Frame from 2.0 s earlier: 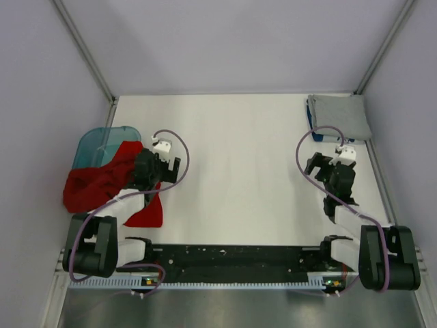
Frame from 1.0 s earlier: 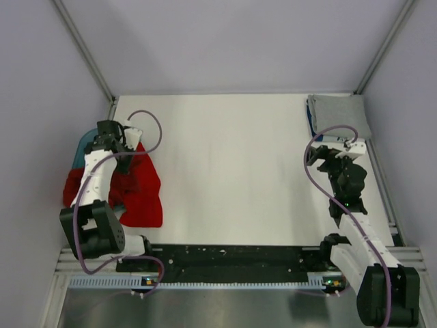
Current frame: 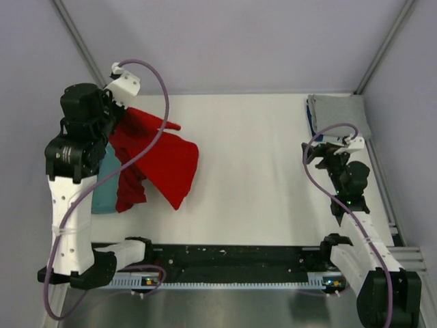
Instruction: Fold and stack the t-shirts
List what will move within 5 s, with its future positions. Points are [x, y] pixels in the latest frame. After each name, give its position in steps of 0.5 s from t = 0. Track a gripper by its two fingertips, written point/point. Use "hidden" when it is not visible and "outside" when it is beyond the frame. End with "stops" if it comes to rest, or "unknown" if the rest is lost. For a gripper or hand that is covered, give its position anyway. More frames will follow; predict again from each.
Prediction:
dark red t-shirt: [128, 159] [81, 157] [90, 176] [99, 186] [99, 186] [99, 186] [108, 161] [166, 138] [203, 153] [209, 164] [210, 163]
bright red t-shirt: [163, 159] [102, 163] [112, 179] [122, 183] [122, 181] [122, 180] [122, 177] [130, 159] [147, 165] [153, 173] [154, 174]
robot's left gripper: [104, 106]/[104, 106] [30, 95]/[30, 95] [86, 127]/[100, 135] [108, 154]/[124, 164] [116, 144]/[126, 150] [121, 141]/[121, 141] [89, 105]/[89, 105] [178, 40]/[178, 40] [252, 126]/[259, 151] [151, 143]/[170, 160] [125, 172]/[146, 185]
robot's right gripper: [304, 143]/[326, 143] [230, 152]/[242, 133] [181, 160]/[183, 143] [198, 168]/[204, 147] [205, 177]/[211, 157] [207, 180]/[214, 159] [209, 179]/[216, 158] [224, 157]/[237, 139] [264, 152]/[285, 139] [227, 160]/[244, 147] [228, 168]/[234, 164]

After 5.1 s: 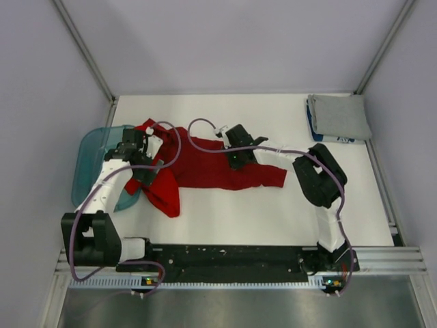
dark red t-shirt: [210, 163] [235, 161] [234, 160] [235, 161] [235, 161] [235, 161] [235, 161] [236, 161] [236, 161] [241, 164] [261, 173]
bright red t-shirt: [154, 174] [148, 176] [147, 173] [151, 176] [151, 176] [151, 174] [150, 167] [148, 161] [116, 148] [86, 146] [117, 161]
teal plastic bin: [109, 169] [111, 157] [115, 156] [116, 158] [116, 158] [116, 158] [114, 158] [112, 158] stops
robot's left gripper: [126, 171]/[147, 182] [137, 175]/[138, 176] [135, 167]/[138, 169] [137, 171]/[149, 176] [141, 169]/[144, 170] [139, 163]/[144, 165] [142, 168]/[142, 168] [135, 154]/[135, 154] [3, 62]/[3, 62] [101, 128]/[106, 130] [140, 133]/[151, 142]
robot's right gripper: [232, 166]/[232, 166] [257, 161]/[257, 161] [256, 154]/[256, 153] [257, 158]/[257, 158] [257, 158]/[257, 158] [257, 160]/[258, 160] [258, 160]/[258, 160] [258, 160]/[258, 160] [259, 160]/[259, 160] [258, 146]/[258, 146] [267, 137]/[282, 135]

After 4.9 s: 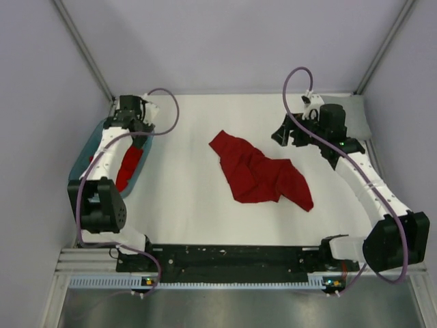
dark red t-shirt: [261, 174] [263, 173] [242, 149] [222, 125] [220, 158] [225, 185] [235, 184] [245, 183] [255, 183] [260, 180] [261, 179]
robot's left gripper: [126, 137]/[138, 145] [157, 148]/[162, 151] [147, 139]/[155, 142] [137, 116]/[150, 123] [132, 111]/[148, 119] [143, 138]/[156, 147] [149, 147]/[161, 155] [191, 156]/[198, 168] [221, 159]/[227, 172] [158, 138]/[172, 146] [147, 140]/[163, 148]
robot's right gripper: [272, 136]/[289, 134] [236, 160]/[244, 158] [239, 176]/[243, 175] [219, 112]/[219, 111] [271, 92]/[271, 92] [286, 134]/[297, 136] [228, 194]/[238, 185] [266, 190]/[266, 190] [273, 158]/[283, 156] [227, 189]/[235, 180] [227, 194]/[233, 184]

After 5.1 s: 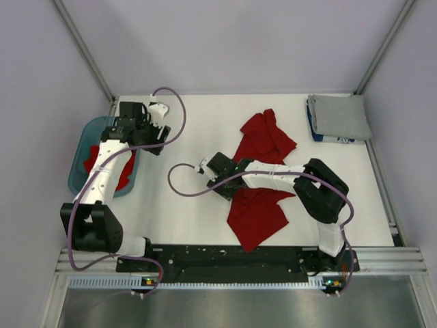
dark red t-shirt: [261, 179] [249, 181] [194, 176] [208, 189] [215, 188] [219, 184] [219, 184] [220, 184] [239, 181] [263, 178] [262, 178]
robot's left gripper: [147, 140]/[163, 148] [143, 140]/[159, 148] [167, 122]/[179, 136] [188, 141]/[194, 155] [199, 137]/[207, 151] [205, 130]/[214, 145] [220, 117]/[229, 134] [191, 100]/[205, 116] [167, 138]/[180, 149] [158, 148]/[172, 158] [141, 150]/[156, 156]
robot's right gripper: [226, 195]/[230, 187] [199, 167]/[199, 167] [229, 156]/[229, 156] [238, 176]/[238, 176] [253, 153]/[253, 153] [255, 146]/[256, 145] [252, 150]/[253, 150] [257, 158]/[257, 158] [299, 150]/[300, 150] [266, 147]/[281, 144] [232, 202]/[239, 193]

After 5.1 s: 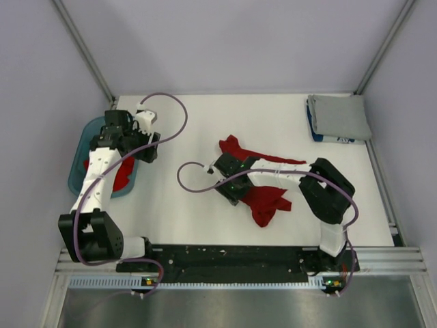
dark red t-shirt: [262, 178] [248, 178] [267, 150] [282, 135] [261, 134] [234, 159] [232, 187] [238, 191] [238, 190] [248, 172] [247, 132]
robot's left gripper: [141, 150]/[157, 156] [143, 151]/[158, 157] [153, 144]/[166, 153] [213, 160]/[219, 173] [219, 143]/[226, 155] [165, 99]/[180, 109] [181, 117]/[193, 130] [227, 222]/[220, 238] [224, 240]/[214, 258] [221, 208]/[221, 208] [157, 97]/[157, 97]
robot's right gripper: [233, 203]/[240, 194] [228, 189]/[228, 188] [302, 98]/[302, 98] [311, 140]/[312, 140] [269, 128]/[269, 128] [273, 3]/[273, 3] [302, 121]/[302, 121] [307, 132]/[307, 132] [310, 131]/[310, 131] [314, 128]/[315, 128] [344, 95]/[344, 95]

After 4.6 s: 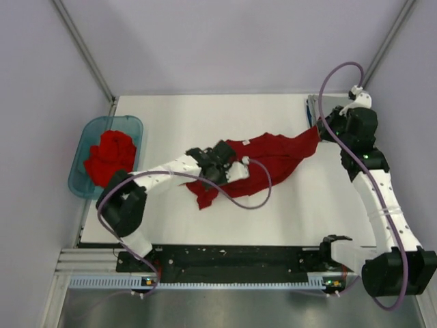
dark red t-shirt: [254, 165] [243, 132] [221, 162] [214, 172] [215, 172] [215, 172] [216, 172] [217, 170] [249, 159] [265, 161] [265, 164]
robot's left gripper: [211, 184]/[211, 184] [132, 91]/[132, 91] [152, 99]/[152, 99] [171, 117]/[181, 126] [190, 161]/[194, 174] [198, 180]/[200, 192] [194, 180]/[196, 193] [191, 184]/[191, 184] [156, 117]/[156, 117] [222, 160]/[224, 176] [256, 179]/[260, 193]
robot's right gripper: [319, 121]/[320, 121] [349, 102]/[349, 102] [303, 148]/[304, 148] [300, 166]/[311, 171] [266, 168]/[273, 167] [270, 169]/[272, 169] [274, 163]/[275, 163] [284, 152]/[284, 152] [329, 118]/[329, 118] [323, 111]/[323, 111] [320, 119]/[320, 119]

